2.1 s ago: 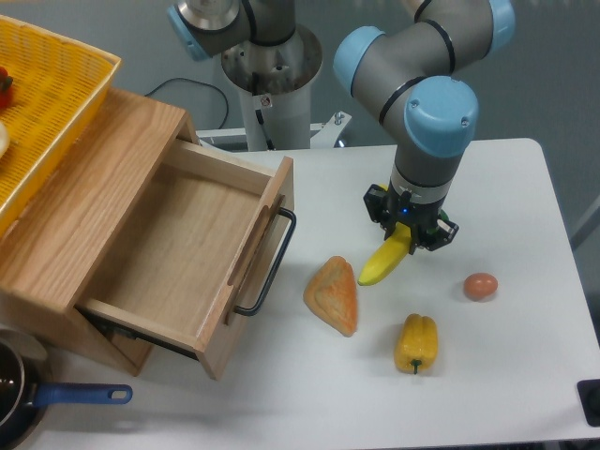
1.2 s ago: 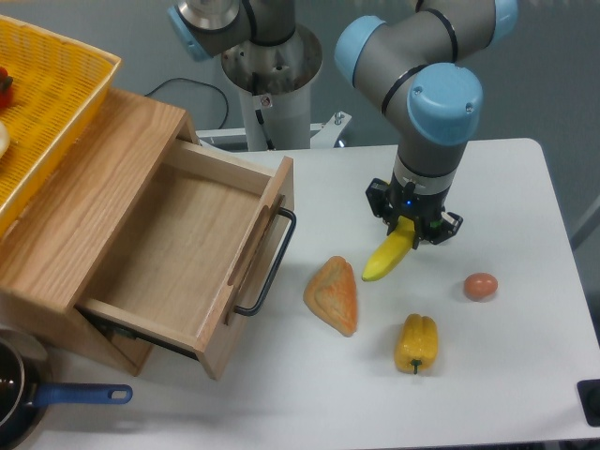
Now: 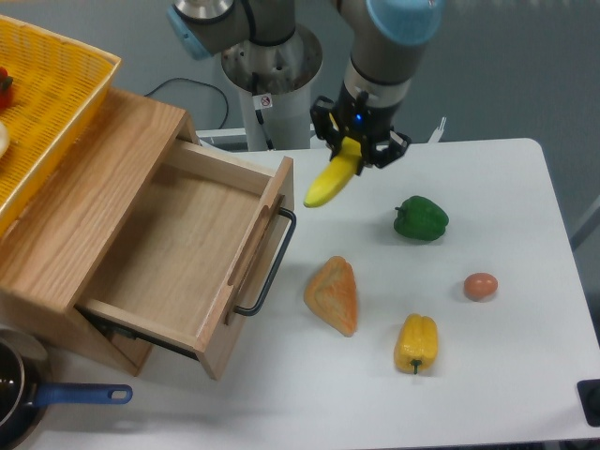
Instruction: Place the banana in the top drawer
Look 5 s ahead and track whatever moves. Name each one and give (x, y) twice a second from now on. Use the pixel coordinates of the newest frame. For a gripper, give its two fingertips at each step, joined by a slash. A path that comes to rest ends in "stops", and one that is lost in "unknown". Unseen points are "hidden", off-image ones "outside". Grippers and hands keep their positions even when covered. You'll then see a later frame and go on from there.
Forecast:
yellow banana: (344, 157) (314, 131) (286, 127) (262, 146) (240, 171) (224, 192) (214, 206) (209, 212) (205, 215) (200, 217) (192, 217)
gripper: (354, 170)/(338, 162) (322, 146)/(306, 137) (294, 141)/(277, 134) (270, 156)/(251, 149) (250, 184)/(231, 177) (239, 199)/(219, 193) (226, 216)/(206, 210) (227, 220)/(208, 214) (220, 224)/(200, 217) (217, 225)/(196, 218) (209, 225)/(188, 217)

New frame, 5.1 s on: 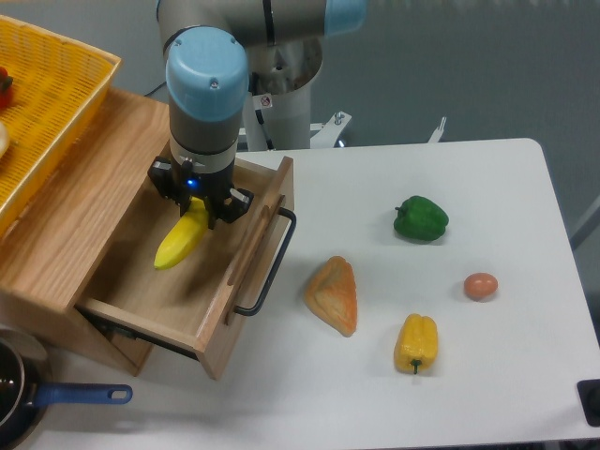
yellow banana: (191, 217) (190, 220) (191, 223) (192, 225) (192, 226) (191, 226) (189, 225) (187, 226) (186, 229) (185, 232) (184, 233)

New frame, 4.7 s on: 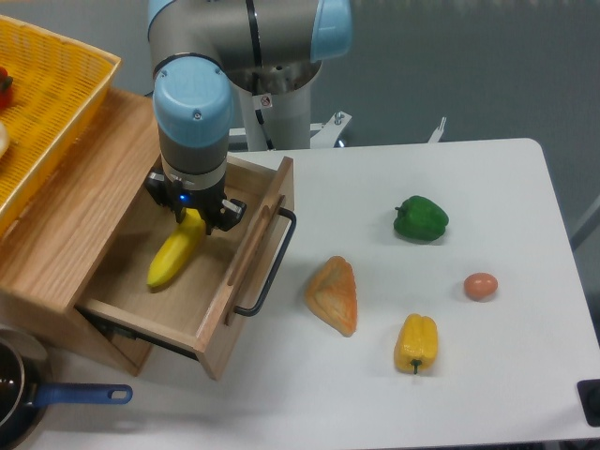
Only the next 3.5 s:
gripper: (210, 232)/(180, 221) (213, 232)/(177, 218) (234, 231)/(180, 211) (238, 226)/(187, 207) (234, 212)/(182, 193) (237, 195)/(183, 177) (263, 176)/(205, 154) (323, 159)/(271, 128)

